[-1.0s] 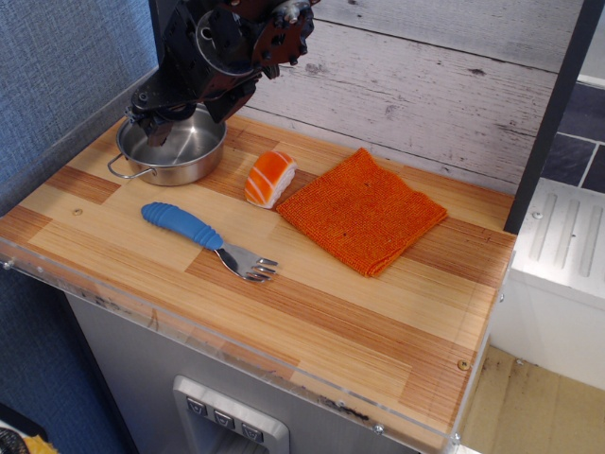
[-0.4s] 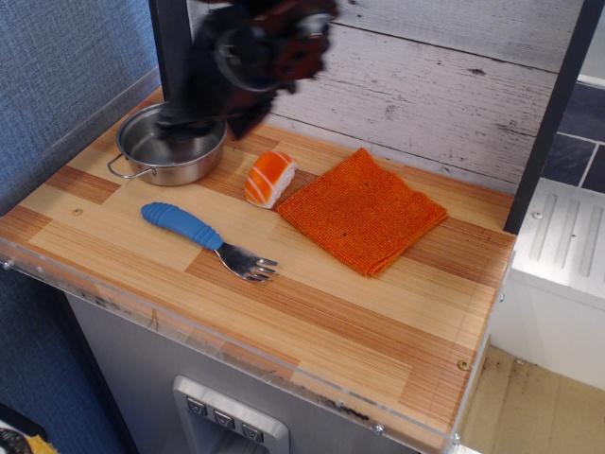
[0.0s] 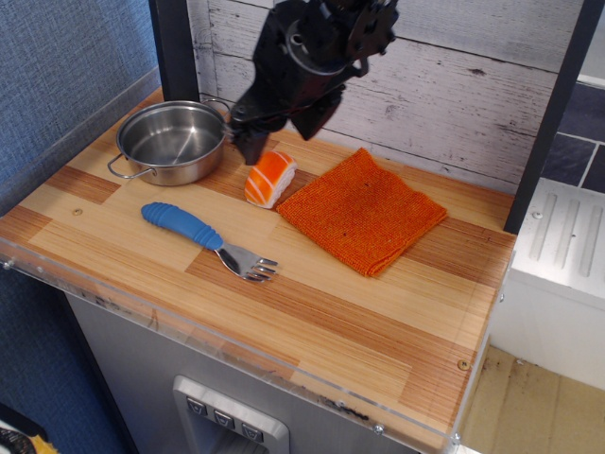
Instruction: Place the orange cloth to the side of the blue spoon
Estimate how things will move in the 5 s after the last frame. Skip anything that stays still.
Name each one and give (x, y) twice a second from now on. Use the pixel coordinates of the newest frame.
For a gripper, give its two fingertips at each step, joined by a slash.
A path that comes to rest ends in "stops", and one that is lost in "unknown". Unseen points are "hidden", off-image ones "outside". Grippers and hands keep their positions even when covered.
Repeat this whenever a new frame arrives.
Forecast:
orange cloth: (363, 212) (363, 212) (363, 212) (362, 213) (356, 219) (351, 252) (357, 308) (360, 330) stops
black robot gripper: (251, 164)/(307, 139) (296, 186)/(348, 160) (341, 208)/(389, 182) (357, 220)/(403, 195) (348, 229)/(394, 203) (343, 259)/(394, 233) (350, 313)/(406, 286) (352, 336)/(415, 308) (361, 289)/(426, 259) (368, 227)/(436, 193) (367, 228)/(435, 194)

